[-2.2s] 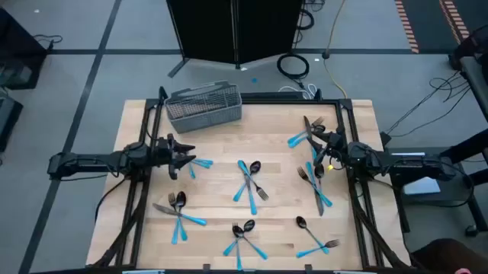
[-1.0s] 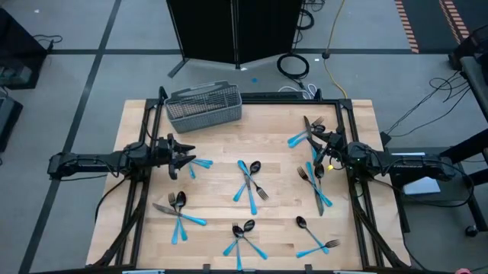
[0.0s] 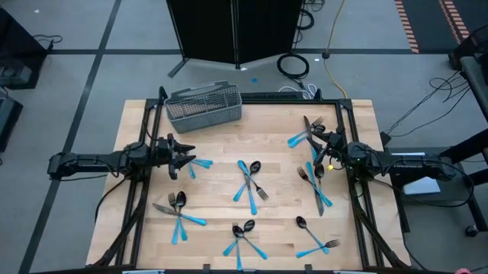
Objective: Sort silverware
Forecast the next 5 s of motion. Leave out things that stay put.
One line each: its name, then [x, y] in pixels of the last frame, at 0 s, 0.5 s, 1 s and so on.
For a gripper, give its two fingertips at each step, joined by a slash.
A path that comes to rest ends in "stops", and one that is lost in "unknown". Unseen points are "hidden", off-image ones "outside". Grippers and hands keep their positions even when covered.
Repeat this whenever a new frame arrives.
robot's left gripper: [195, 148]/[196, 157] [195, 148]/[196, 157] [195, 148]/[196, 157] [196, 152]/[196, 159] [205, 158]/[204, 168] [221, 174]/[218, 184] [208, 192]/[207, 203] [195, 209]/[193, 219] [189, 214]/[186, 224] [185, 211]/[183, 221] [185, 211]/[183, 218]
robot's right gripper: [307, 138]/[311, 133] [307, 138]/[311, 133] [307, 137]/[311, 132] [305, 141]/[305, 138] [295, 153]/[294, 148] [283, 160]/[283, 155] [281, 168]/[281, 162] stops

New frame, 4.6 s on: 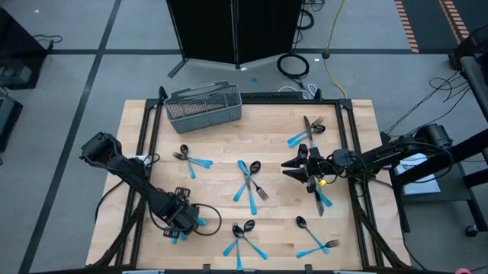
blue-handled knife: [180, 215] [180, 214] [182, 211] [184, 207] [201, 154] [183, 115] [179, 97] [184, 95] [187, 100] [181, 104] [180, 105]
robot's left gripper: [184, 210]/[182, 219] [185, 212]/[184, 217] [183, 215]/[183, 216] [188, 207]/[188, 208] [205, 153]/[204, 154] [186, 106]/[185, 106] [180, 96]/[179, 97] [188, 96]/[187, 96] [190, 101]/[189, 102] [193, 102]/[189, 106] [199, 103]/[194, 109]

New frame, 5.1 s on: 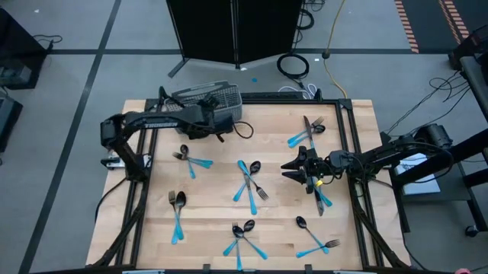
robot's left gripper: [201, 102]/[196, 108] [227, 133]/[227, 142] [238, 167]/[237, 177] [229, 169]/[229, 179] [242, 185]/[240, 194] [259, 194]/[257, 202] [266, 184]/[264, 193] [243, 161]/[243, 171] [240, 166]/[240, 175] stops
robot's right gripper: [281, 173]/[281, 167] [281, 173]/[281, 168] [281, 174]/[281, 168] [281, 170]/[281, 165] [278, 163]/[279, 159] [277, 177]/[278, 172] [279, 180]/[279, 175] [291, 163]/[295, 158] [309, 177]/[315, 173] [315, 181]/[321, 177] [312, 180]/[317, 177]

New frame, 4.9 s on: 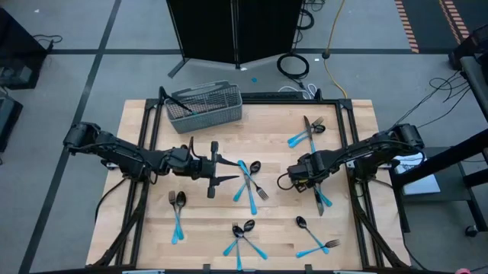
blue-handled knife: [315, 189] [315, 189] [315, 189] [316, 189] [317, 189] [306, 174] [281, 168] [265, 174] [263, 177] stops
blue-handled fork: [315, 186] [315, 186] [315, 186] [316, 189] [317, 191] [317, 192] [320, 199] [323, 205] stops
robot's left gripper: [240, 166]/[240, 176] [240, 166]/[240, 176] [240, 166]/[240, 176] [240, 166]/[240, 176] [240, 167]/[240, 176] [240, 167]/[240, 176] [242, 157]/[243, 166] [247, 177]/[245, 186] [252, 184]/[251, 183] [258, 173]/[256, 172] [262, 173]/[261, 171]
robot's right gripper: [311, 181]/[317, 177] [311, 178]/[313, 177] [312, 179]/[316, 177] [312, 183]/[316, 181] [314, 183]/[315, 183] [305, 169]/[306, 169] [270, 154]/[270, 154] [264, 173]/[264, 172] [262, 174]/[262, 174] stops

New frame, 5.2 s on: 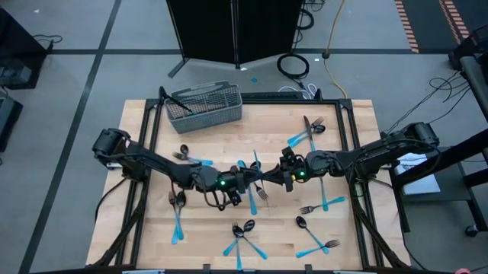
blue-handled knife: [262, 180] [262, 181] [262, 181] [262, 180] [260, 177] [254, 163] [237, 127] [222, 97] [207, 83] [188, 83] [182, 88]
robot's left gripper: [265, 174]/[262, 172] [266, 166]/[264, 165] [265, 167]/[263, 166] [263, 172]/[263, 172] [262, 171]/[262, 171] [256, 158]/[256, 158] [230, 119]/[231, 120] [227, 100]/[227, 101] [214, 82]/[214, 82] [189, 88]/[189, 88] [189, 93]/[190, 93]
robot's right gripper: [260, 177]/[260, 177] [260, 178]/[260, 178] [260, 176]/[260, 176] [259, 174]/[259, 174] [261, 173]/[261, 170] [280, 172]/[280, 168] [289, 165]/[291, 161] [285, 172]/[288, 168] [283, 173]/[285, 168] [284, 180]/[286, 175] [277, 181]/[278, 176]

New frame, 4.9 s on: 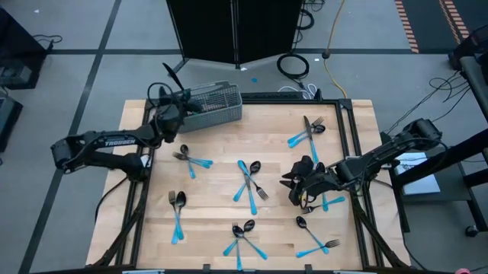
blue-handled knife: [181, 88] [182, 89] [183, 99] [184, 108] stops
robot's left gripper: [189, 93]/[189, 93] [188, 93]/[189, 93] [188, 93]/[191, 93] [182, 91]/[185, 92] [175, 94]/[178, 95] [216, 136]/[217, 140] [241, 170]/[240, 174] [246, 179]/[245, 183] [252, 187]/[251, 191] [250, 183]/[250, 187] [250, 183]/[250, 187]
robot's right gripper: [280, 181]/[282, 177] [273, 181]/[274, 176] [273, 180]/[274, 174] [273, 180]/[274, 175] [273, 180]/[274, 175] [272, 178]/[274, 173] [271, 177]/[273, 173] [268, 179]/[270, 174] [267, 179]/[269, 174] [283, 157]/[287, 154] [305, 140]/[311, 138]

